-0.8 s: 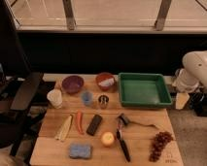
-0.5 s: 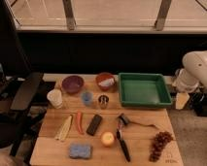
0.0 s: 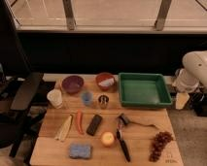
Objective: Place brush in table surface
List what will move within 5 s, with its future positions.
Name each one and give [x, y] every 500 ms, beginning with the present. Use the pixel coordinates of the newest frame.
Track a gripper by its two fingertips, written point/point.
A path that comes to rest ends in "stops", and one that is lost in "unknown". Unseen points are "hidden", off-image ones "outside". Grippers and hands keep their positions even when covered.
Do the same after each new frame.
robot's right gripper: [177, 108]/[173, 88] [177, 108]/[173, 88] [177, 108]/[173, 88] [177, 108]/[173, 88] [168, 106]/[160, 87] [151, 114]/[140, 93] [142, 130]/[125, 109] [144, 129]/[126, 109] [140, 135]/[121, 119] [132, 139]/[114, 123] [128, 144]/[110, 128]

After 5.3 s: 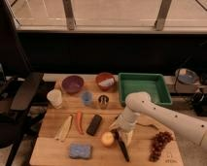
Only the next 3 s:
black-handled dish brush: [122, 137] [120, 138] [121, 128] [122, 118] [122, 110] [120, 112] [120, 114]
round orange fruit: [108, 139] [107, 140] [106, 138] [106, 137] stops
robot's right gripper: [124, 144]/[110, 132] [117, 140]/[114, 137] [115, 134]/[114, 133] [117, 120]/[116, 119] [118, 108]/[117, 107] [117, 110]/[116, 109] [118, 115]/[116, 112]

